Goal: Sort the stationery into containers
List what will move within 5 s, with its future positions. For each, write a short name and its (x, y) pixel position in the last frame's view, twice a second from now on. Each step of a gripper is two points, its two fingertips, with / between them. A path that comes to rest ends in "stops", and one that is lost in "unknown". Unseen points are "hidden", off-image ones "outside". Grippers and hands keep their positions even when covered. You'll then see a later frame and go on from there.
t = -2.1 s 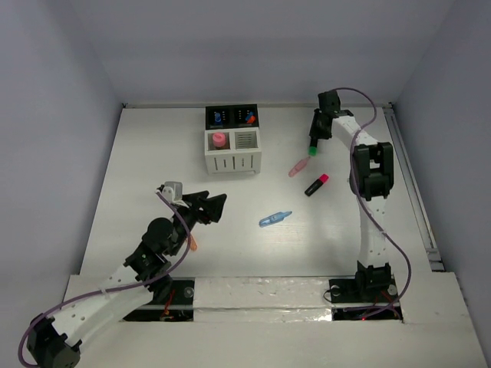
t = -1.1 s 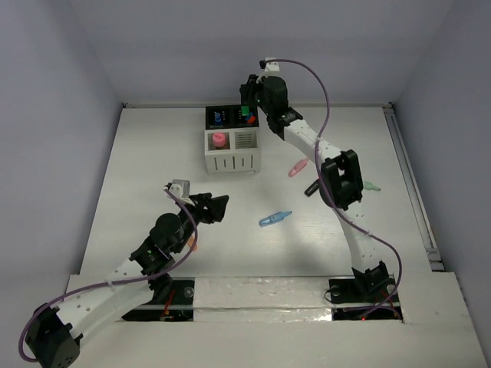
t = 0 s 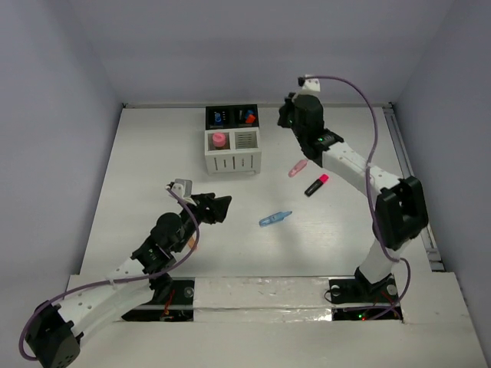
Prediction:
black highlighter with pink cap: (316, 185) (316, 185) (318, 185) (302, 152) (272, 124) (243, 123) (239, 109) (241, 102) (244, 100) hidden (251, 115)
robot's left gripper: (214, 193)/(229, 196) (218, 193)/(232, 198) (220, 194)/(233, 199) (217, 193)/(230, 198) (205, 191)/(221, 193) (208, 193)/(224, 195) (209, 192)/(225, 194) (211, 193)/(227, 195) (215, 195)/(231, 197) (224, 199)/(238, 202) (240, 206)/(251, 210)
robot's right gripper: (283, 110)/(283, 110) (316, 173)/(337, 177) (316, 181)/(326, 184) (319, 161)/(325, 162) (251, 107)/(257, 106) (240, 118)/(246, 117) (234, 97)/(240, 96) (242, 94)/(248, 94) (240, 101)/(249, 100) (247, 108)/(258, 106) (277, 152)/(277, 152)

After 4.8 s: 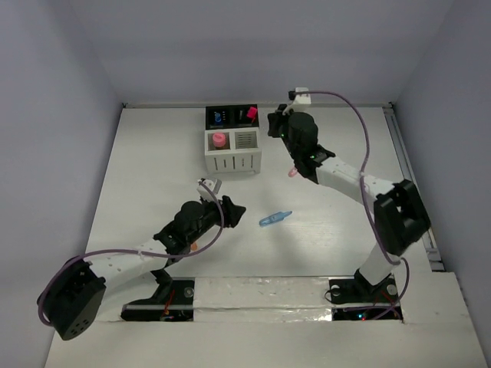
translucent blue correction tape pen: (275, 219) (275, 219) (275, 219) (275, 218) (275, 218) hidden hidden hidden (275, 182) (267, 173) (270, 179)
robot's left gripper: (233, 203)/(244, 207) (250, 215)/(264, 222) (258, 215)/(272, 224) (268, 216)/(277, 224) (265, 216)/(276, 224) (263, 220)/(272, 226) (263, 224)/(268, 227) (269, 201)/(274, 204) (264, 192)/(269, 195) (257, 187)/(260, 189) (260, 193)/(262, 195)
robot's right gripper: (269, 114)/(269, 114) (288, 176)/(291, 176) (290, 181)/(293, 180) (293, 178)/(296, 178) (294, 177)/(297, 177) (296, 178)/(300, 178) (297, 176)/(305, 176) (291, 184)/(309, 178) (290, 188)/(301, 186) (281, 190)/(285, 185) (275, 194)/(280, 185)

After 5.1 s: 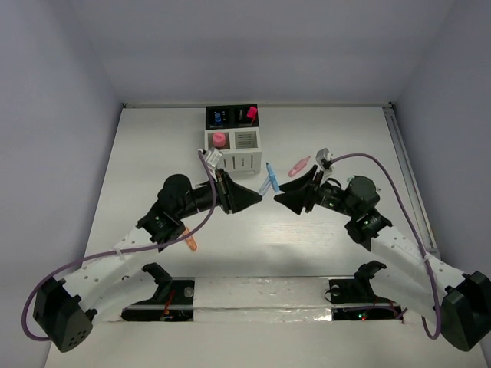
translucent blue correction tape pen: (270, 180) (258, 184) (256, 188) (259, 191) (271, 206) (276, 200) (274, 202) (272, 204) (274, 205) (276, 206) (272, 210)
robot's left gripper: (259, 194)/(261, 196) (249, 197)/(251, 200) (248, 201)/(251, 202) (251, 201)/(255, 201) (263, 213)/(267, 212) (266, 207)/(269, 206) (263, 210)/(266, 209) (263, 214)/(266, 213) (264, 213)/(266, 212) (265, 214)/(267, 213) (261, 221)/(261, 221)
robot's right gripper: (274, 196)/(277, 187) (269, 202)/(270, 203) (267, 194)/(268, 199) (286, 190)/(297, 192) (280, 206)/(292, 204) (278, 210)/(288, 205) (275, 209)/(283, 203) (277, 208)/(282, 204) (278, 209)/(282, 205) (282, 211)/(284, 208) (282, 211)/(284, 208)

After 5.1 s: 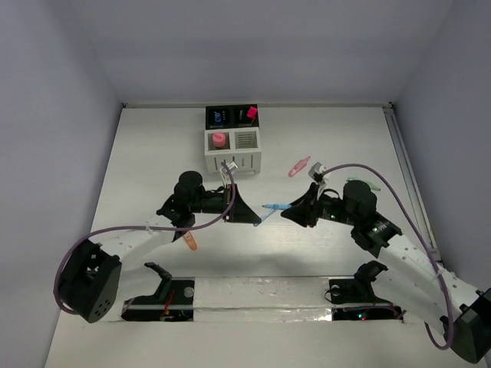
translucent blue correction tape pen: (272, 211) (267, 220) (264, 219) (261, 211) (258, 205) (256, 200) (252, 195) (254, 195) (255, 197) (257, 198) (259, 196)
robot's left gripper: (260, 221)/(261, 221) (254, 231)/(254, 232) (248, 240)/(248, 241) (246, 239)/(246, 245) (243, 213)/(246, 221) (236, 199)/(243, 209) (238, 198)/(244, 208) (242, 200)/(243, 202) (242, 202)/(243, 205) (244, 203)/(245, 206) (250, 205)/(251, 207)
robot's right gripper: (281, 210)/(283, 207) (275, 215)/(275, 210) (275, 214)/(274, 210) (273, 209)/(272, 205) (270, 204)/(270, 201) (266, 200)/(266, 198) (263, 194)/(264, 193) (264, 195)/(265, 194) (265, 198)/(265, 197) (266, 203)/(266, 202) (265, 197)/(266, 196)

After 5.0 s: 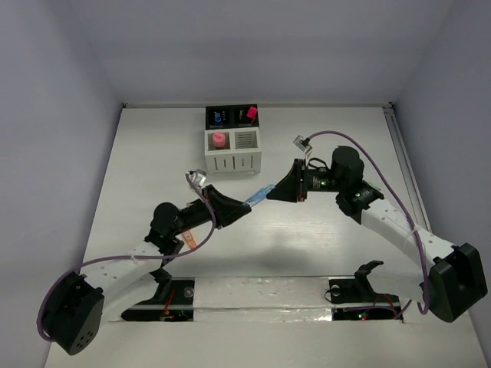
translucent blue correction tape pen: (259, 196) (260, 212) (259, 210) (258, 210) (257, 210) (257, 211) (256, 212) (256, 214) (255, 212) (253, 212) (252, 211)
robot's left gripper: (250, 205)/(251, 207) (247, 216)/(248, 219) (248, 216)/(248, 218) (247, 216)/(248, 218) (247, 216)/(248, 218) (248, 217)/(249, 219) (251, 214)/(251, 216) (251, 218)/(251, 220) (250, 220)/(250, 222) (259, 225)/(258, 227) (258, 222)/(259, 224)
robot's right gripper: (265, 197)/(266, 196) (269, 217)/(270, 215) (266, 215)/(267, 210) (265, 211)/(267, 203) (266, 207)/(268, 200) (266, 204)/(266, 202) (266, 201)/(266, 199) (261, 209)/(260, 207) (260, 212)/(260, 210) (244, 207)/(244, 205) (247, 205)/(247, 203)

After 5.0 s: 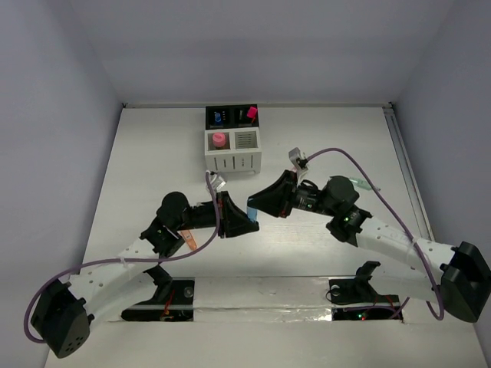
translucent blue correction tape pen: (252, 211) (250, 206) (243, 196) (236, 187) (239, 189) (249, 171) (251, 142) (251, 140) hidden hidden hidden
robot's left gripper: (258, 222)/(259, 224) (257, 216)/(258, 218) (242, 205)/(243, 206) (238, 197)/(239, 198) (224, 180)/(232, 187) (212, 172)/(227, 183) (216, 184)/(230, 190) (216, 183)/(230, 188) (220, 184)/(225, 186) (226, 186)/(227, 187) (230, 189)/(231, 189)
robot's right gripper: (247, 205)/(247, 203) (248, 200)/(249, 199) (242, 193)/(242, 192) (236, 182)/(237, 180) (235, 181)/(237, 181) (253, 159)/(254, 160) (255, 125)/(257, 125) (251, 126)/(253, 126) (252, 126)/(262, 126) (304, 149)/(313, 151) (286, 174)/(306, 177)

